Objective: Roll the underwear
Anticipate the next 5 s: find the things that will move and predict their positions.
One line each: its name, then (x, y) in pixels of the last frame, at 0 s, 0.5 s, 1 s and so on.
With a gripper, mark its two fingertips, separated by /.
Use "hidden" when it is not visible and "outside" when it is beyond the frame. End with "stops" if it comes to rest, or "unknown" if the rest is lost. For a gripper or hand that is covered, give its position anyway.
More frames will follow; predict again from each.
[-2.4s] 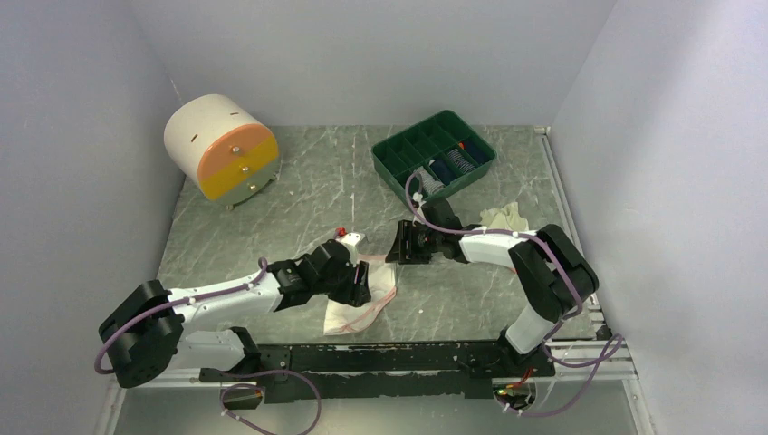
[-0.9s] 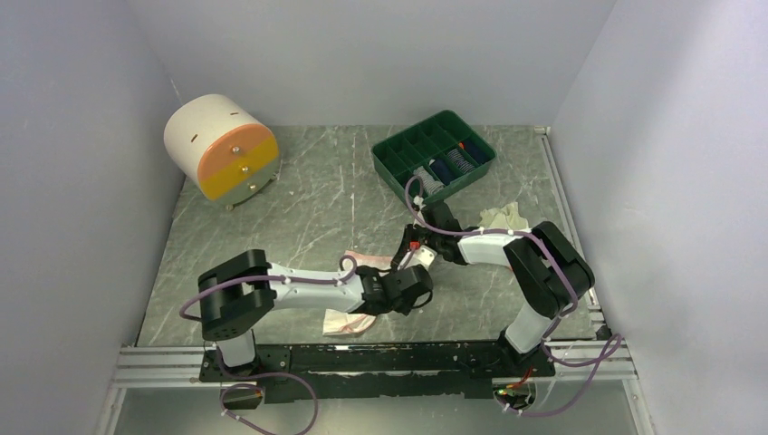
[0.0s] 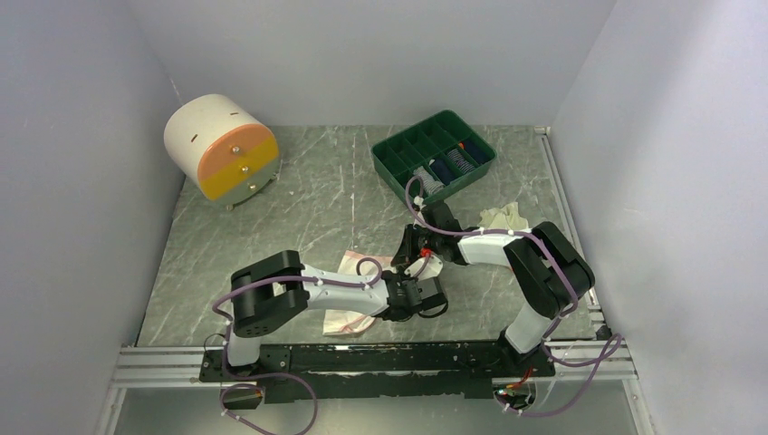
robot's left gripper: (395, 290)/(399, 293) (396, 291)/(396, 291) (394, 282)/(394, 282) (377, 282)/(377, 282) (390, 286)/(390, 286) (387, 281)/(397, 286) (353, 288)/(364, 291) (350, 292)/(358, 295) (348, 293)/(356, 295) (370, 288)/(382, 295) (394, 288)/(405, 299)
robot's right gripper: (392, 263)/(394, 263) (393, 263)/(395, 263) (383, 252)/(385, 252) (371, 250)/(373, 250) (384, 252)/(386, 252) (395, 248)/(407, 248) (389, 257)/(403, 258) (386, 257)/(397, 258) stops

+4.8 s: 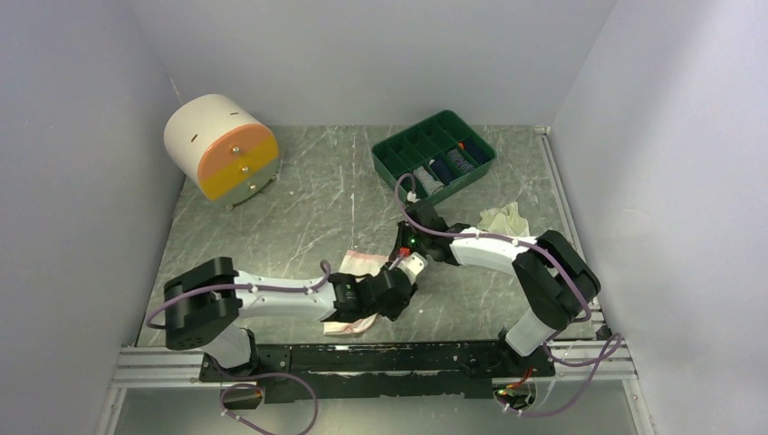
robot's left gripper: (392, 292)/(403, 302) (392, 290)/(401, 299) (397, 291)/(403, 296) (393, 289)/(402, 298) (393, 292)/(400, 298) (396, 294)/(400, 297) (398, 295)/(398, 295) (382, 291)/(382, 291) (393, 292)/(395, 293) (371, 271)/(379, 275) (330, 277)/(340, 279)
robot's right gripper: (391, 259)/(392, 259) (393, 258)/(393, 258) (393, 258)/(394, 258) (394, 258)/(394, 258) (394, 258)/(395, 258) (394, 255)/(395, 256) (393, 256)/(394, 256) (389, 259)/(390, 259) (384, 252)/(385, 252) (388, 257)/(409, 260) (390, 277)/(403, 279)

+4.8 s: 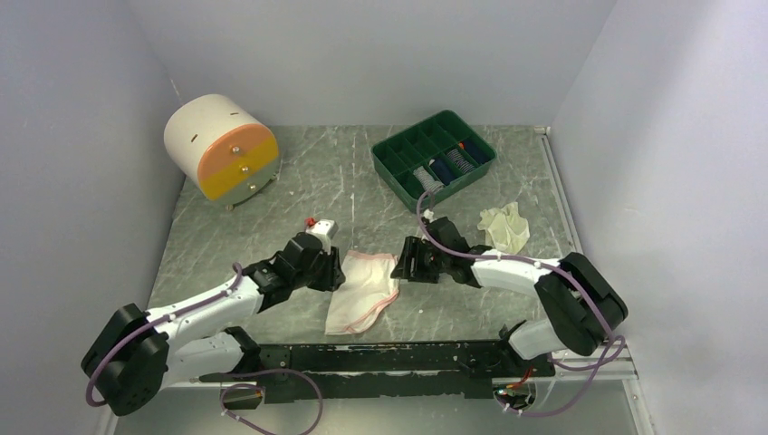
robot's left gripper: (335, 275)/(345, 277) (323, 279)/(333, 280) (322, 282)/(332, 283) (323, 283)/(332, 284) (325, 279)/(334, 279) (329, 270)/(337, 269) (321, 265)/(328, 264) (318, 264)/(326, 262) (336, 251)/(346, 251) (344, 250)/(354, 250) (344, 252)/(344, 252)
robot's right gripper: (392, 275)/(408, 278) (388, 277)/(394, 278) (391, 277)/(399, 277) (394, 265)/(394, 265) (392, 253)/(392, 253) (368, 255)/(369, 255) (351, 261)/(354, 261) (334, 268)/(340, 267) (368, 273)/(374, 272) (361, 280)/(367, 279) (355, 289)/(358, 288)

